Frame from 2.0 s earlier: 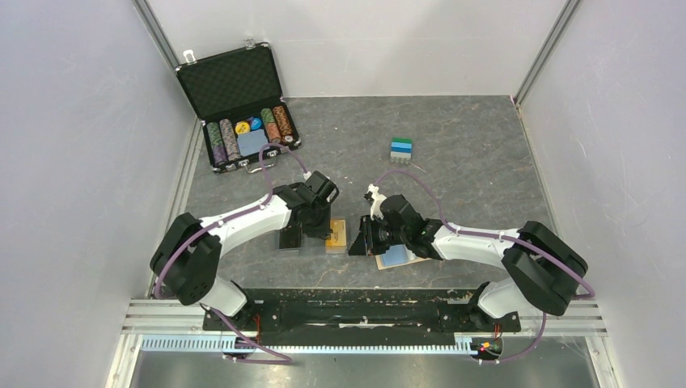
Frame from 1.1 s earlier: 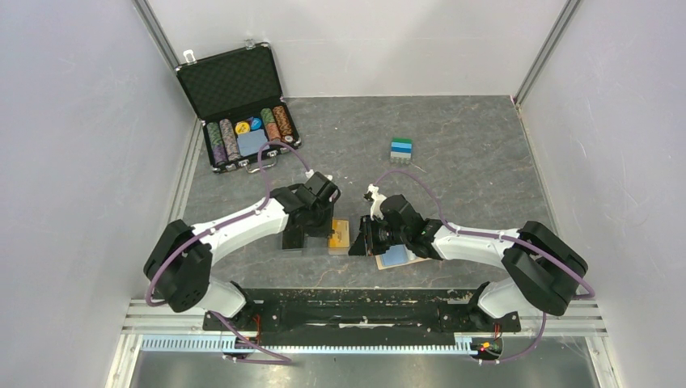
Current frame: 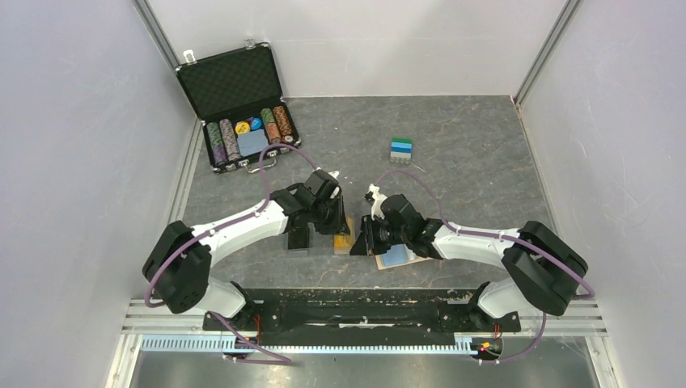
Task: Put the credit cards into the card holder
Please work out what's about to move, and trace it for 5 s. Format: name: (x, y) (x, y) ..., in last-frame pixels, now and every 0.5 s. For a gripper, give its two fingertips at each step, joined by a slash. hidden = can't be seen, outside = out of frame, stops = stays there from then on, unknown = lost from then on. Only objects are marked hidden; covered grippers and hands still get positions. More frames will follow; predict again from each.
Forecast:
orange credit card: (344, 233) (345, 226) (356, 222) (368, 219) (391, 224) (408, 232) (409, 238) (405, 245) stops
orange credit card: hidden (344, 234) (344, 234) (344, 234) (344, 234) (339, 235) (326, 239) stops
clear tray with card stacks: (320, 237) (320, 237) (320, 237) (320, 237) (320, 237) (315, 237) (302, 239) stops
robot's left gripper: (346, 232)/(349, 232) (343, 228)/(343, 228) (353, 226)/(353, 226) (355, 228)/(359, 227) (366, 237)/(377, 235) (357, 244)/(361, 245) (347, 252)/(353, 253) (362, 259)/(368, 260) stops
robot's right gripper: (351, 252)/(353, 251) (355, 232)/(368, 229) (363, 221)/(369, 219) (365, 222)/(365, 222) (400, 221)/(400, 221) (410, 230)/(410, 230) (411, 237)/(411, 237) (406, 245)/(406, 245) (405, 248)/(405, 248) (404, 249)/(404, 249) (408, 244)/(408, 244)

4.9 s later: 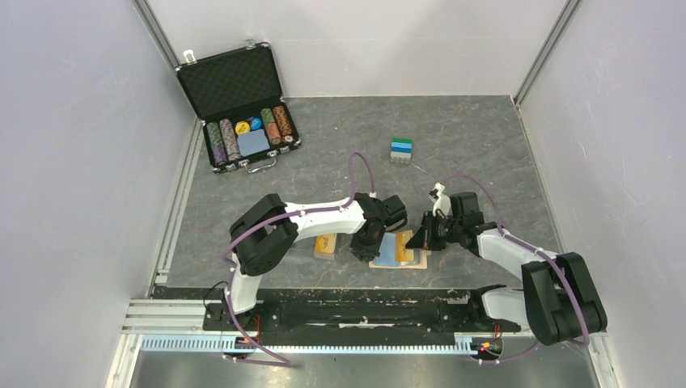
orange credit card: (404, 247) (403, 247) (402, 247) (403, 250) (400, 251) (401, 248) (405, 246) (408, 247) (400, 248) (389, 253) (385, 255)
tan card holder with blue sleeves: (399, 250) (399, 250) (399, 250) (399, 250) (399, 250) (404, 248) (411, 246) (415, 247) (407, 248) (396, 252) (394, 256)
robot's left gripper: (363, 259)/(366, 260) (363, 259)/(366, 260) (363, 259)/(366, 260) (363, 259)/(366, 260) (363, 259)/(366, 260) (364, 259)/(366, 260) (365, 260)/(366, 260) (371, 259)/(373, 260) (380, 258)/(380, 259) (364, 257)/(366, 257) (358, 252)/(365, 253)
robot's right gripper: (407, 245)/(407, 245) (407, 242)/(407, 242) (404, 246)/(404, 246) (405, 249)/(405, 249) (402, 250)/(402, 250) (394, 249)/(396, 249) (396, 243)/(410, 244) (404, 244)/(418, 244) (398, 248)/(405, 247) (393, 252)/(394, 252) (387, 253)/(399, 252)

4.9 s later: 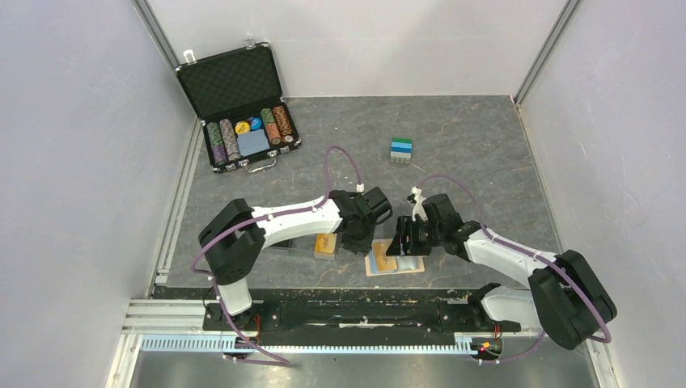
robot's left gripper: (358, 252)/(365, 253) (364, 257)/(375, 257) (367, 254)/(377, 253) (371, 248)/(380, 247) (372, 253)/(381, 252) (370, 253)/(381, 252) (372, 254)/(381, 253) (376, 254)/(378, 254) (380, 257)/(381, 257) (380, 255)/(381, 255) (393, 250)/(396, 250)

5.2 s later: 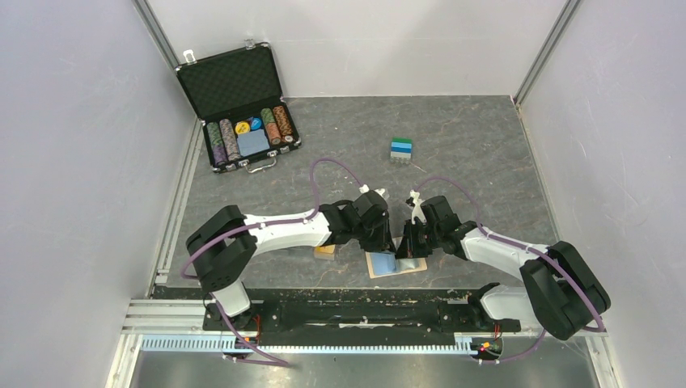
robot's left gripper: (392, 251)/(395, 251) (387, 247)/(387, 247) (392, 252)/(401, 252) (392, 254)/(406, 255) (369, 242)/(386, 242) (317, 229)/(333, 226) (312, 239)/(321, 238) (317, 239)/(320, 238) (318, 238)/(318, 238) (321, 237)/(322, 237) (330, 235)/(332, 235)
robot's right gripper: (396, 256)/(396, 256) (398, 244)/(398, 244) (411, 234)/(411, 234) (414, 232)/(414, 232) (403, 232)/(403, 232) (377, 241)/(380, 240) (361, 245)/(367, 244) stops

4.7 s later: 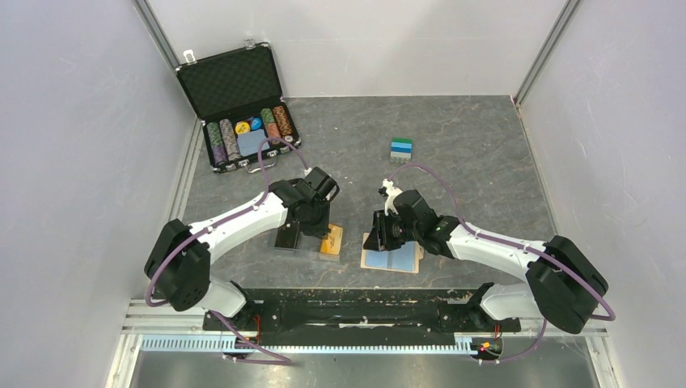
orange credit card: (331, 240) (333, 240) (335, 239) (352, 245) (369, 252) (381, 254) (385, 250) stops
robot's left gripper: (325, 236)/(327, 236) (337, 234)/(338, 234) (337, 236)/(337, 236) (331, 224)/(331, 224) (366, 248)/(366, 248) (380, 251)/(380, 251) stops
robot's right gripper: (365, 246)/(369, 245) (365, 246)/(369, 244) (366, 246)/(371, 245) (378, 236)/(383, 235) (401, 247)/(407, 246) (415, 255)/(420, 254) stops

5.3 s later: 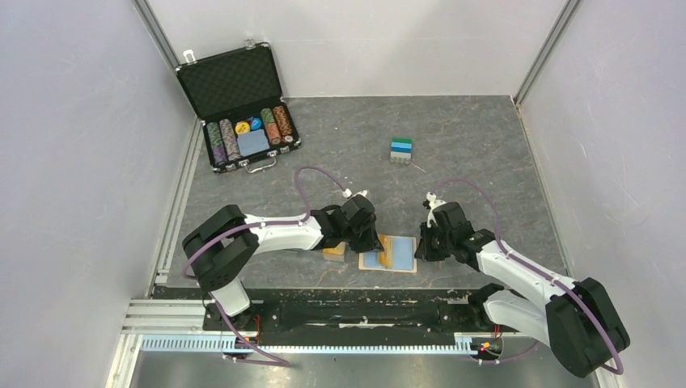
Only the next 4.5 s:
orange credit card: (385, 251) (387, 250) (387, 250) (387, 250) (392, 252) (392, 253) (389, 256) (396, 255) stops
robot's left gripper: (382, 248)/(382, 248) (385, 248)/(385, 248) (386, 248)/(386, 248) (387, 248)/(387, 248) (390, 250)/(390, 250) (389, 251)/(389, 251) (380, 259)/(391, 259) (388, 260)/(399, 260) (379, 258)/(400, 260) (353, 241)/(381, 247)

